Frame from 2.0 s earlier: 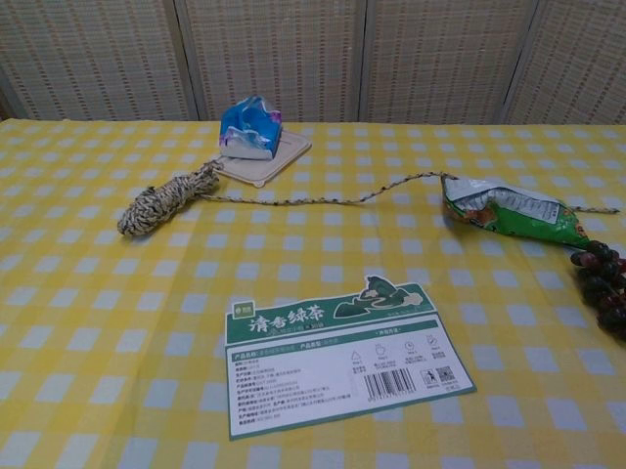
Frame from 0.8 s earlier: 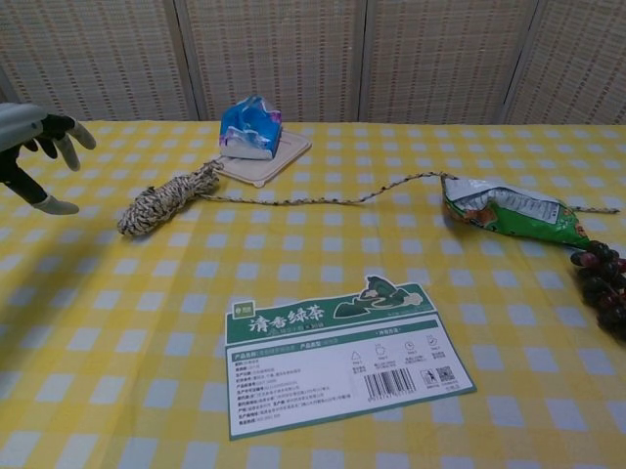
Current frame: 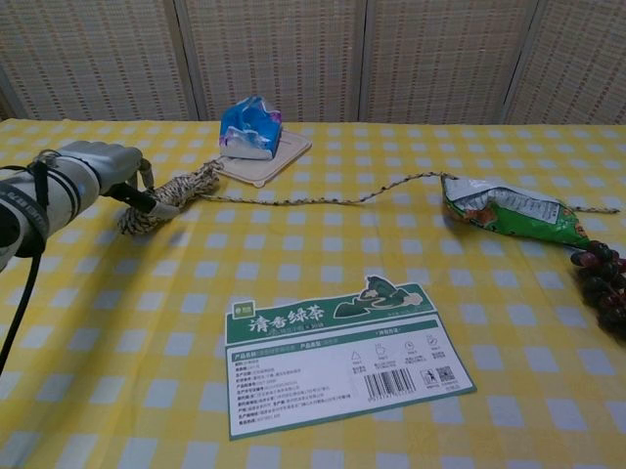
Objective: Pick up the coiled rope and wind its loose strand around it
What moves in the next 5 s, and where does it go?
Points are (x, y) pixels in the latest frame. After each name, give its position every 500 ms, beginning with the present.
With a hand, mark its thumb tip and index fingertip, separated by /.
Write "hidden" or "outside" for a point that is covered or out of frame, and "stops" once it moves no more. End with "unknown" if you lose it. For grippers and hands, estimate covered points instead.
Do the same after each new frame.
coiled speckled rope: (170, 199) (170, 199) (170, 198) (169, 196) (169, 181) (174, 124) (135, 61) (110, 52) (106, 51) stops
left robot hand: (178, 211)/(151, 189) (189, 214)/(154, 193) (180, 222)/(153, 195) (179, 217)/(151, 193) (174, 198)/(152, 177) (186, 145)/(156, 113) (148, 85)/(115, 41) (124, 77)/(90, 26) (120, 75)/(84, 24) (120, 77)/(84, 25) (120, 80)/(84, 26)
right robot hand: outside outside outside outside outside outside (624, 137)/(606, 99) (521, 156)/(488, 131) (465, 177)/(440, 151) (433, 184)/(417, 166) (414, 186)/(409, 178)

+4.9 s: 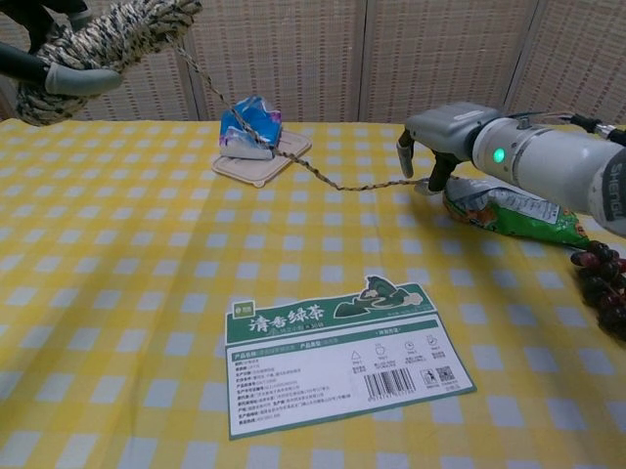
coiled speckled rope: (106, 54) (103, 56) (99, 60) (98, 59) (99, 59) (139, 69) (201, 91) (241, 80) (233, 29) (171, 2) (147, 2)
left robot hand: (120, 79)/(84, 25) (117, 82)/(81, 28) (114, 85)/(78, 33) (113, 87)/(78, 37) (114, 85)/(79, 41) (151, 93)/(120, 52) (206, 120)/(180, 72) (240, 118)/(217, 58) (242, 64)/(210, 0) outside outside
right robot hand: (415, 187)/(409, 177) (413, 186)/(411, 181) (411, 182)/(410, 178) (410, 175)/(409, 171) (407, 151)/(405, 146) (360, 80)/(358, 74) outside outside (311, 39)/(313, 31) (335, 107)/(335, 101) (311, 151)/(310, 146)

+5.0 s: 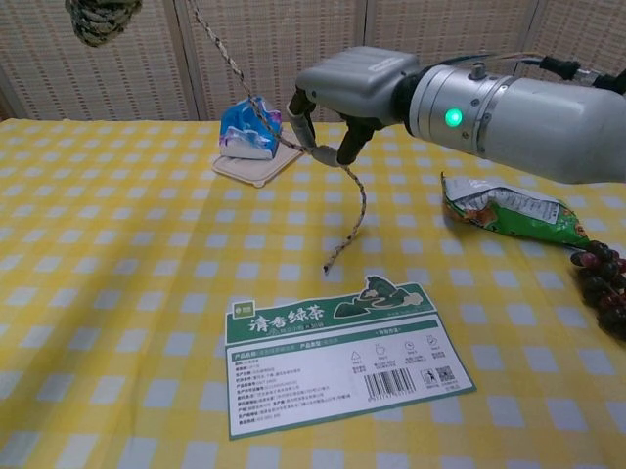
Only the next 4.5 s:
coiled speckled rope: (147, 2) (148, 54) (169, 94) (206, 86) (193, 28) (161, 5) (156, 2) (147, 2) (125, 4) (103, 2)
left robot hand: outside outside (164, 124)/(142, 73) (196, 123)/(176, 64) (196, 61)/(168, 11) (179, 13)/(150, 0) (177, 7)/(147, 0) (169, 16)/(139, 0) (144, 27)/(112, 0) (123, 20)/(91, 0)
right robot hand: (311, 151)/(310, 146) (269, 95)/(267, 88) (242, 47)/(240, 40) (249, 33)/(248, 25) (265, 56)/(263, 48) (263, 89)/(261, 82) (253, 103)/(251, 98) (282, 109)/(230, 20) (439, 89)/(383, 0) outside

